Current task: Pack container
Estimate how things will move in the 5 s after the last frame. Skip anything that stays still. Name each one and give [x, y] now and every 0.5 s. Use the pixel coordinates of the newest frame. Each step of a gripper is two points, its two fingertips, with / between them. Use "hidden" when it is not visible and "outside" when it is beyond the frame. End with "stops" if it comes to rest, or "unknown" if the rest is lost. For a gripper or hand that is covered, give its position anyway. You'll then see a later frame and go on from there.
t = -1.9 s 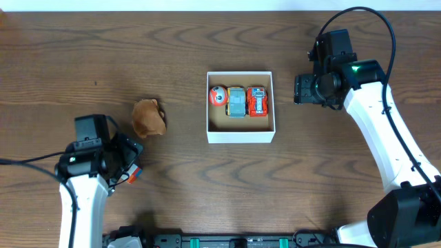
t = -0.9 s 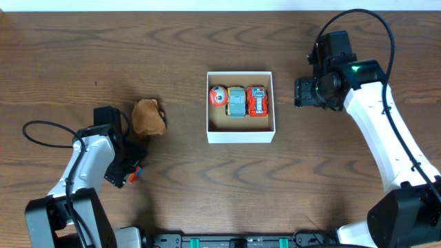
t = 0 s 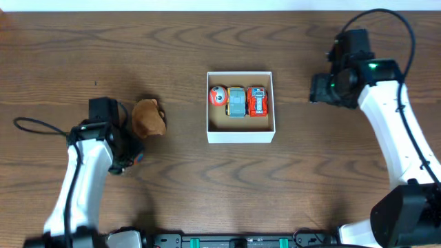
multicoloured puzzle cube: [134, 157] [204, 79] hidden [254, 116] [251, 119] [250, 120] hidden hidden hidden hidden [231, 143]
white cardboard box: [240, 107] [240, 107] [240, 107] [240, 107] [240, 112] [240, 114] [237, 123] [236, 125] stops
orange and white ball: [218, 96] [218, 96] hidden [218, 96] [219, 98] [220, 99] hidden hidden hidden [217, 110] hidden
grey and yellow toy truck: [236, 102] [236, 102] hidden hidden hidden hidden [235, 120] hidden hidden hidden hidden
red toy truck: [257, 101] [257, 101] [257, 101] [257, 101] [259, 109] [259, 112] [256, 120] stops
robot's left gripper: [125, 163]/[137, 151] [191, 78]/[210, 85] [240, 93]/[250, 108] [243, 104]/[252, 118] [238, 117]/[246, 131] [241, 113]/[249, 127] [220, 118]/[232, 132] [226, 119]/[236, 134] [232, 129]/[240, 143] [235, 135]/[244, 150] [231, 128]/[242, 148]
robot's right gripper: [312, 93]/[335, 97] [322, 92]/[345, 98] stops

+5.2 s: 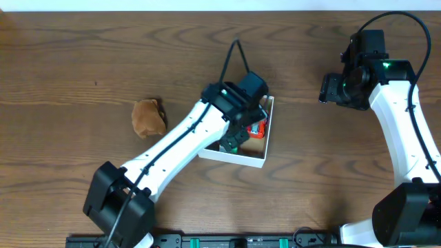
robot's left gripper: [227, 135]/[229, 138] [221, 134]/[222, 134] [221, 139]/[221, 139] [224, 142]/[224, 143] [231, 139]/[231, 140] [236, 140]/[237, 140] [232, 142]/[232, 142] [223, 135]/[223, 135] [228, 140]/[229, 140] [242, 153]/[242, 153] [249, 160]/[250, 160]
robot's right gripper: [322, 94]/[346, 99] [320, 96]/[343, 101] [298, 105]/[320, 108] [285, 113]/[306, 116] [282, 117]/[303, 120] [275, 119]/[295, 123] [275, 119]/[294, 122] [275, 119]/[294, 122] [274, 119]/[293, 123] [271, 120]/[290, 122] [271, 120]/[290, 122]

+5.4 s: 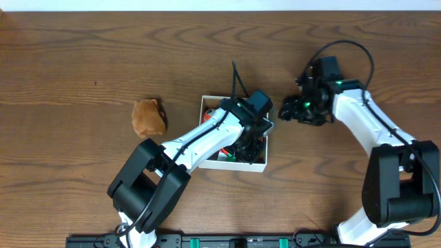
brown plush toy: [148, 118] [148, 118] [148, 118] [148, 118] [148, 118] [150, 119] [151, 121] [201, 107] [220, 139] [226, 151] [227, 148]
robot's left gripper: [249, 160]/[249, 160] [237, 147]/[253, 159] [181, 108]/[200, 116] [126, 99]/[127, 99] [131, 112]/[155, 108] [141, 117]/[156, 114] [147, 115]/[148, 115] [191, 108]/[193, 109] [217, 131]/[218, 132] [224, 145]/[224, 147] [225, 139]/[226, 141]
robot's right gripper: [279, 115]/[298, 119] [300, 111]/[318, 117] [304, 121]/[304, 121] [292, 124]/[296, 125] [304, 98]/[336, 98] [305, 100]/[338, 101] stops

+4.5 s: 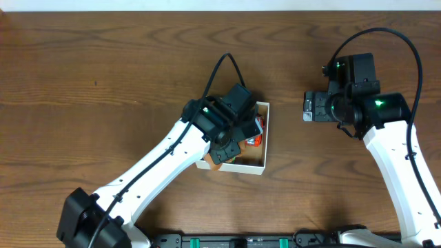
multicoloured puzzle cube: [227, 154] [227, 153] [227, 153] [233, 149] [239, 144] [242, 141] [242, 141] [243, 141] [243, 141] [268, 137] [268, 137]
brown plush toy: [226, 151] [227, 148] [224, 146] [227, 143] [232, 139] [235, 137] [236, 137] [236, 137] [236, 137] [245, 139] [245, 138]
white cardboard box: [233, 135] [233, 135] [233, 135] [238, 131] [243, 126] [245, 123] stops
red toy truck: [252, 130] [252, 130] [252, 130] [256, 125] [260, 119] [261, 116] stops
robot's left gripper: [224, 145]/[224, 147] [225, 139]/[226, 141] [219, 135]/[220, 136] [220, 147]/[220, 148] [231, 132]/[231, 134] [227, 127]/[233, 141] [223, 115]/[236, 146] [223, 120]/[229, 132] [229, 129]/[232, 134] [233, 143]/[236, 147] [228, 136]/[231, 140]
robot's right gripper: [305, 104]/[337, 104] [305, 104]/[337, 104] [305, 104]/[337, 104] [305, 104]/[337, 104] [305, 104]/[337, 104] [312, 102]/[345, 104] [319, 101]/[354, 105] stops

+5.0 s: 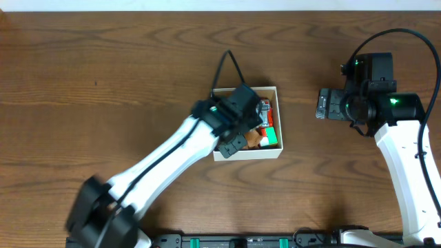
robot's left gripper: [228, 136]/[231, 140] [239, 124]/[242, 129] [247, 135]/[248, 137] [257, 142]/[258, 142] [253, 147]/[254, 147] [248, 149]/[252, 154] [238, 141]/[247, 152] [236, 139]/[245, 151] [243, 132]/[252, 143] [247, 136]/[248, 137] [259, 147]/[260, 148]

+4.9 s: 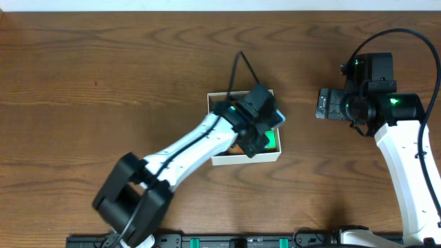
robot's left gripper: [257, 144]/[257, 144] [258, 142]/[264, 150] [236, 107]/[260, 135] [121, 65]/[161, 66] [90, 76]/[130, 71] [99, 108]/[143, 105] [99, 126]/[142, 123] [103, 145]/[145, 144] [104, 150]/[145, 148] stops
robot's right gripper: [319, 102]/[354, 106] [319, 102]/[353, 106] [319, 101]/[353, 105] [318, 71]/[356, 72] [323, 65]/[362, 66] [336, 113]/[377, 117] [332, 142]/[370, 148] [330, 159]/[368, 165] [325, 136]/[363, 137] [320, 139]/[358, 137] [320, 139]/[358, 137]

